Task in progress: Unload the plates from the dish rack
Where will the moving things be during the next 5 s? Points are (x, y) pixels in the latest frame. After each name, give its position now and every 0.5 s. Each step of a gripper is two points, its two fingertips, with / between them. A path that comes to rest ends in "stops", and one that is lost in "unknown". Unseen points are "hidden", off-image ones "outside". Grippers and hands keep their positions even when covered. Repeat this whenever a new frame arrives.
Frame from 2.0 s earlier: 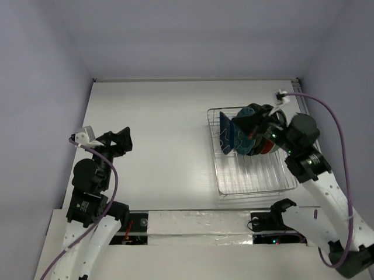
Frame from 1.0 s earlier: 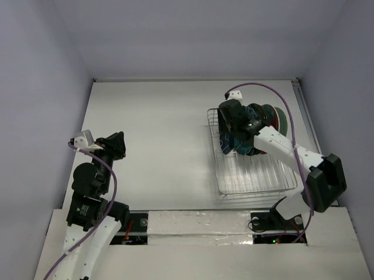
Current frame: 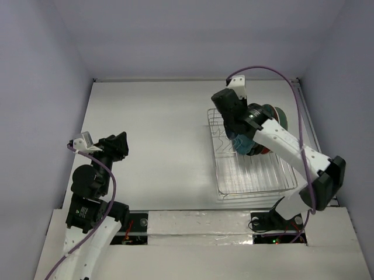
dark blue leaf-shaped plate: (231, 118) (160, 123) (138, 128) (132, 132) (135, 134) stops
teal scalloped plate: (245, 131) (245, 131) (245, 131) (245, 131) (245, 131) (245, 131) (245, 131) (245, 131) (245, 131) (246, 130) (251, 122)
right gripper: (226, 120)/(231, 122) (166, 120)/(169, 123) (148, 124)/(150, 128) (138, 125)/(145, 132) (138, 129)/(149, 134) (152, 119)/(161, 123) (217, 115)/(220, 127) (254, 130)/(259, 140) (250, 133)/(258, 138) (251, 132)/(256, 135) (258, 128)/(262, 131)

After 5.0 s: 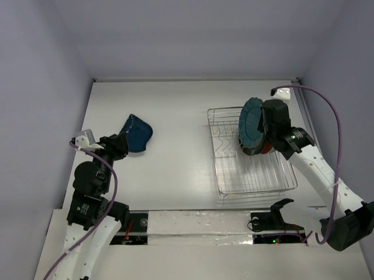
teal scalloped plate: (251, 123) (247, 113) (185, 135) (172, 163) stops
right gripper: (258, 128)/(262, 131) (262, 120)/(265, 124) (199, 124)/(203, 128) (182, 148)/(186, 151) (183, 150)/(188, 152) (185, 151)/(190, 153) (199, 145)/(207, 148) (251, 128)/(260, 136) (255, 134)/(262, 139) (253, 134)/(261, 137) (250, 133)/(256, 135)

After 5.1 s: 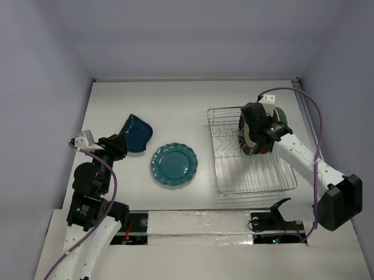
beige plate with dark striped rim: (253, 129) (255, 128) (249, 118) (200, 127) (169, 153) (172, 160) (172, 162) stops
right gripper: (249, 132)/(255, 135) (253, 131)/(258, 134) (258, 126)/(261, 130) (214, 125)/(218, 129) (182, 146)/(187, 149) (184, 154)/(189, 156) (182, 156)/(191, 158) (181, 159)/(194, 160) (189, 150)/(200, 151) (218, 136)/(226, 140) (252, 129)/(260, 135)

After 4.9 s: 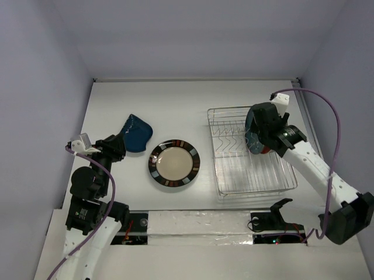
glossy dark teal round plate: (257, 129) (259, 126) (264, 117) (224, 125) (174, 150) (171, 154) (169, 158) (171, 160) (173, 163) stops
right gripper: (252, 129)/(261, 136) (255, 129)/(261, 132) (265, 124)/(269, 127) (235, 133)/(239, 136) (187, 147)/(192, 150) (184, 151)/(188, 154) (182, 156)/(188, 158) (183, 159)/(190, 161) (184, 167)/(195, 167) (184, 168)/(195, 166) (198, 154)/(207, 155)

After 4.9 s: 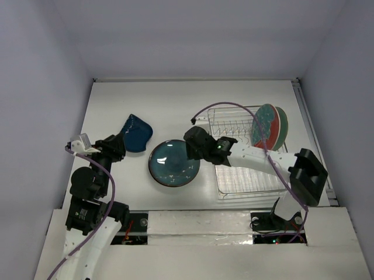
red plate with teal flower: (265, 129) (265, 129) (265, 129) (264, 125) (267, 123) (247, 113) (183, 146) (171, 151) (171, 155) (176, 160) (176, 161)
wire dish rack: (252, 151) (252, 151) (252, 151) (243, 142) (245, 143) (245, 143) (245, 143) (245, 143) (246, 143) (252, 143) (253, 143)
left gripper: (122, 134)/(124, 156) (118, 134)/(123, 158) (119, 134)/(122, 159) (117, 135)/(121, 160) (117, 135)/(121, 159) (117, 133)/(121, 157) stops
right gripper: (189, 159)/(198, 159) (257, 126)/(266, 135) (264, 128)/(272, 134) (264, 127)/(270, 130) (269, 126)/(272, 129) (261, 120)/(264, 125) (197, 141)/(201, 144) (185, 145)/(189, 148) (184, 151)/(190, 153) (186, 161)/(197, 160) (212, 147)/(222, 149)

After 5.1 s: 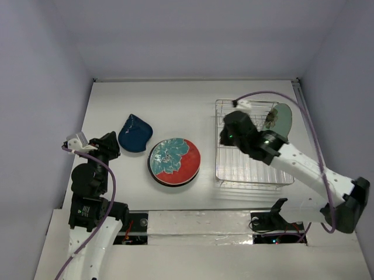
pale green flower plate: (276, 125) (276, 125) (276, 125) (271, 119) (257, 107) (224, 112) (192, 138) (174, 156) (176, 158) stops
right gripper: (221, 142)/(229, 145) (267, 124)/(276, 129) (276, 121)/(286, 125) (276, 117)/(281, 121) (268, 109)/(272, 114) (240, 113)/(245, 118) (208, 136)/(213, 139) (189, 152)/(194, 154) (187, 152)/(197, 154) (192, 148)/(207, 151) (266, 118)/(277, 145)

